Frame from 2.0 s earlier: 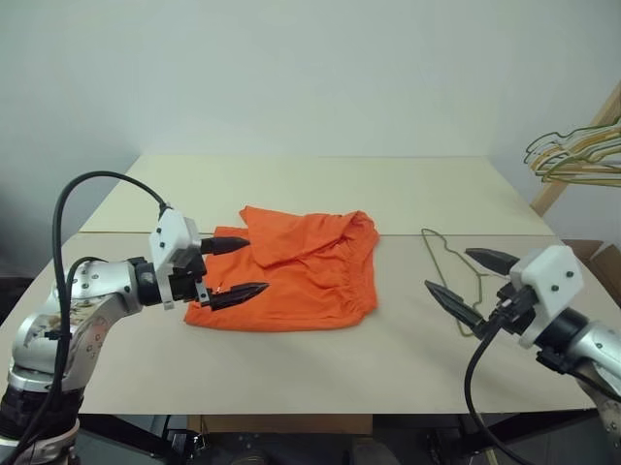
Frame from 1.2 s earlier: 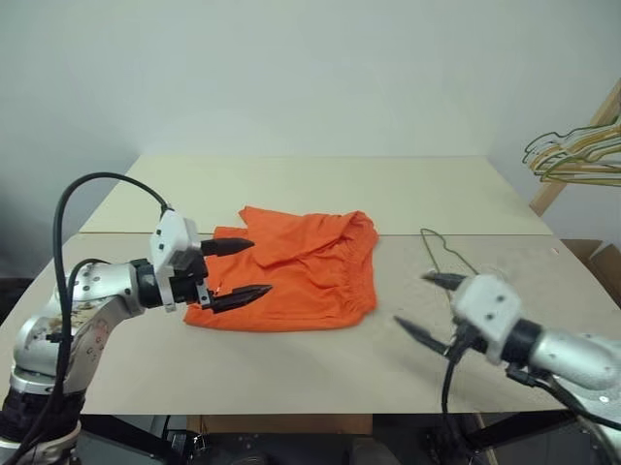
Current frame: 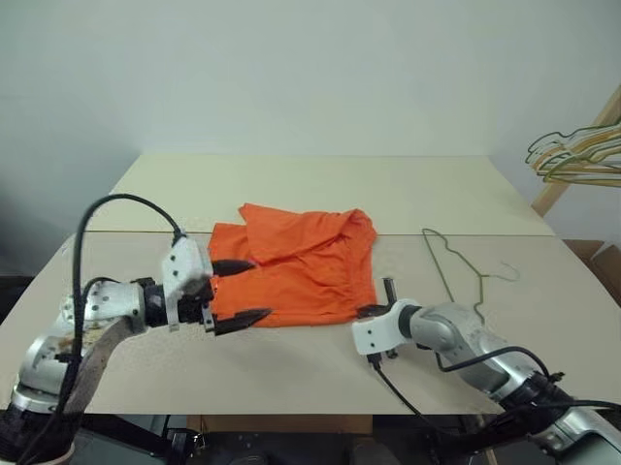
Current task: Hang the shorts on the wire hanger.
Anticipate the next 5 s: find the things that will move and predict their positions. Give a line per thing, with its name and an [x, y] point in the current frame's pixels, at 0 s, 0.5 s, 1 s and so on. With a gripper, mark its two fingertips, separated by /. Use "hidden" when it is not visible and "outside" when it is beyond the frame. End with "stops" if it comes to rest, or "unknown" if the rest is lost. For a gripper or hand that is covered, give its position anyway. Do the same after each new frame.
orange shorts: [288, 270] [294, 279] [296, 269] [300, 257] [315, 78] [303, 231] [294, 285] [296, 306] [302, 304] stops
green wire hanger: [461, 277] [461, 277] [457, 276] [452, 275] [450, 271] [421, 260] [448, 273] [452, 272] [461, 277] stops
left gripper: [258, 265]/[273, 310] [222, 316]/[220, 355] [232, 277]/[231, 298] [250, 224]/[250, 234] [199, 0]/[204, 0] [233, 254]/[233, 260] [210, 367]/[212, 376] [224, 354]/[213, 386] [255, 264]/[254, 314] [267, 264]/[269, 314] [265, 268]/[266, 318]
right gripper: [356, 309]/[357, 315] [369, 315]/[370, 322] [365, 270]/[365, 276] [359, 213]/[359, 219] [445, 9]/[440, 15] [376, 218]/[378, 225] [381, 307]/[384, 314] [403, 328]/[402, 351] [455, 284]/[429, 309] [478, 295]/[450, 304] [481, 301]/[461, 304]

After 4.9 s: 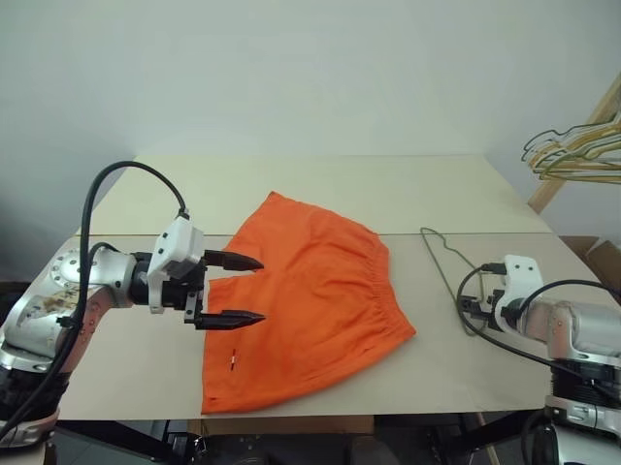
green wire hanger: [461, 277] [461, 277] [481, 266] [353, 248] [330, 248] [329, 244] [324, 245] [336, 269] [354, 275] [373, 281] [426, 285]
left gripper: [265, 267]/[266, 317] [266, 271]/[267, 323] [265, 270]/[266, 323] [266, 232]/[277, 273] [271, 271]/[277, 303] [273, 283]/[273, 288] [270, 281]/[270, 286] [269, 287]/[269, 294] [263, 277]/[263, 298] [257, 267]/[257, 302] [263, 261]/[264, 305]
right gripper: [483, 300]/[459, 302] [474, 305]/[470, 309] [464, 306]/[461, 311] [407, 261]/[407, 265] [386, 248]/[386, 252] [386, 247]/[386, 252] [393, 243]/[388, 276] [397, 260]/[390, 303] [409, 290]/[405, 317] [421, 320]/[420, 331] [447, 336]/[447, 341]

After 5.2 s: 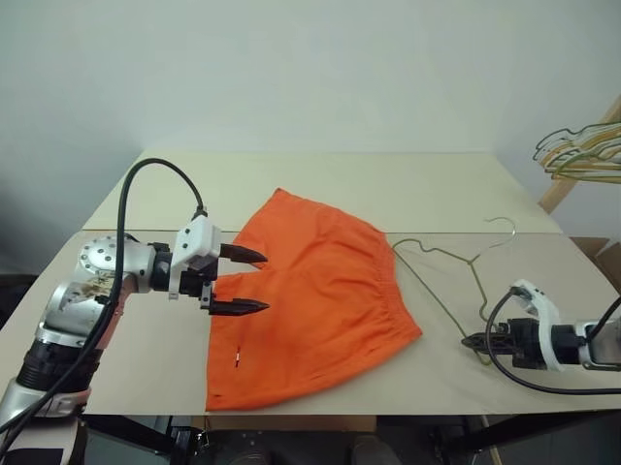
orange shorts: [307, 302] [310, 302] [313, 301] [314, 301] [312, 302] [307, 303] [301, 303] [295, 302] [304, 290] [293, 300] [279, 315]
green wire hanger: [456, 286] [465, 297] [473, 307] [474, 308] [458, 313] [437, 308] [410, 288] [393, 280] [394, 256] [363, 249] [327, 251]
left gripper: [268, 261]/[271, 306] [268, 263]/[271, 308] [269, 265]/[271, 310] [269, 265]/[271, 312] [268, 265]/[271, 312] [267, 266]/[270, 312] [266, 266]/[270, 313] [262, 268]/[265, 315] [260, 269]/[263, 318] [273, 248]/[269, 293] [290, 225]/[278, 266]
right gripper: [461, 339]/[461, 343] [473, 356]/[473, 359] [484, 369]/[484, 373] [485, 369]/[485, 373] [475, 377]/[475, 381] [458, 370]/[458, 374] [431, 345]/[431, 349] [404, 329]/[404, 333] [403, 307]/[403, 311] [396, 289]/[396, 294] [387, 277]/[387, 282]

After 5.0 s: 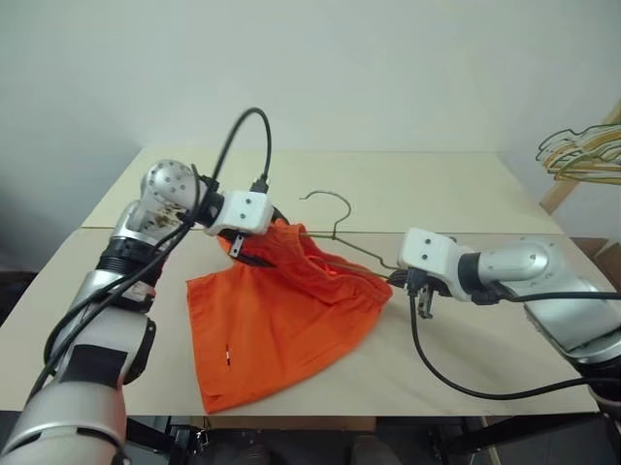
orange shorts: [279, 315] [276, 316] [277, 309] [277, 308] [276, 308] [299, 320] [306, 326] [305, 329] [293, 333] stops
green wire hanger: [327, 251] [324, 249] [330, 227] [327, 220] [325, 217] [295, 233] [291, 260] [289, 269] [282, 284] [289, 280] [293, 279]
left gripper: [290, 225]/[278, 266] [281, 243]/[281, 250] [286, 234]/[285, 239] [283, 231]/[282, 236] [280, 229]/[279, 233] [258, 250]/[257, 254] [252, 269]/[251, 274] [247, 277]/[246, 282] [238, 282]/[237, 288] [249, 276]/[248, 280] [251, 268]/[251, 277]
right gripper: [387, 277]/[387, 282] [390, 267]/[388, 274] [441, 250]/[418, 286] [412, 275]/[397, 294] [345, 303]/[346, 307] [379, 297]/[380, 300] [390, 299]/[391, 302] [396, 299]/[395, 306] [379, 273]/[370, 293] [344, 237]/[329, 271] [289, 262]/[279, 281]

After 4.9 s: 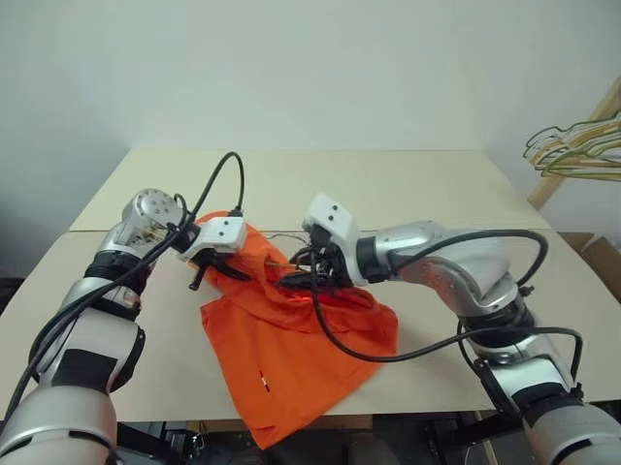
orange shorts: [291, 333] [291, 334] [293, 333] [296, 331] [299, 330] [304, 328] [311, 327] [315, 327] [318, 325] [320, 324] [323, 328]
green wire hanger: [292, 280] [295, 278] [304, 278] [313, 277] [320, 284] [325, 281] [329, 272] [332, 266] [333, 262] [335, 257] [341, 260]
left gripper: [251, 273]/[250, 278] [249, 249]/[252, 275] [241, 250]/[234, 286] [233, 260]/[230, 272] [231, 256]/[230, 261] [245, 250]/[238, 265] [272, 242]/[255, 275] [281, 245]/[269, 280] [274, 249]/[266, 269] [266, 253]/[264, 259] [271, 242]/[268, 259]
right gripper: [288, 261]/[276, 283] [294, 268]/[292, 276] [303, 272]/[303, 276] [312, 272]/[312, 276] [325, 277]/[325, 281] [329, 272]/[329, 276] [328, 261]/[328, 265] [338, 252]/[336, 262] [363, 241]/[355, 264] [388, 230]/[374, 266] [400, 255]/[388, 283]

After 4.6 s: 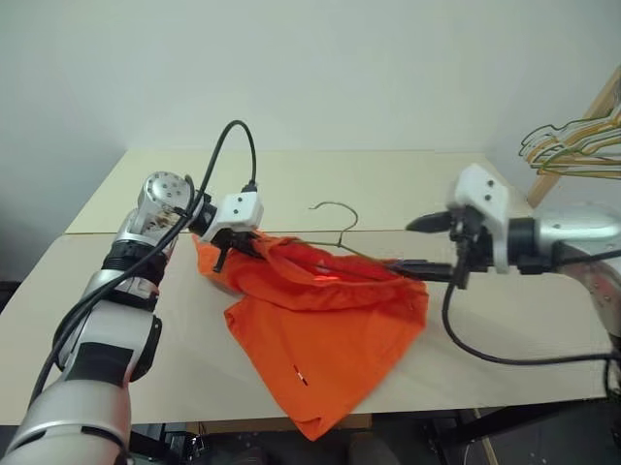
orange shorts: [320, 324] [324, 329] [328, 334] [379, 325] [477, 297] [539, 293] [577, 297] [579, 303] [581, 308] [589, 318] [618, 341]
green wire hanger: [335, 257] [342, 261] [350, 265] [428, 266] [561, 266] hidden hidden hidden hidden hidden hidden
left gripper: [266, 253]/[264, 259] [272, 240]/[269, 259] [279, 226]/[274, 259] [286, 192]/[282, 233] [301, 159]/[304, 197] [301, 136]/[307, 172] [301, 131]/[309, 170] [294, 143]/[305, 181] [286, 154]/[302, 193] [275, 177]/[293, 217] [250, 229]/[270, 274]
right gripper: [405, 228]/[386, 266] [399, 262]/[389, 287] [394, 295]/[391, 307] [443, 312]/[443, 317] [537, 306]/[535, 311] outside outside outside outside [548, 137]/[540, 167] [381, 215]/[360, 254]

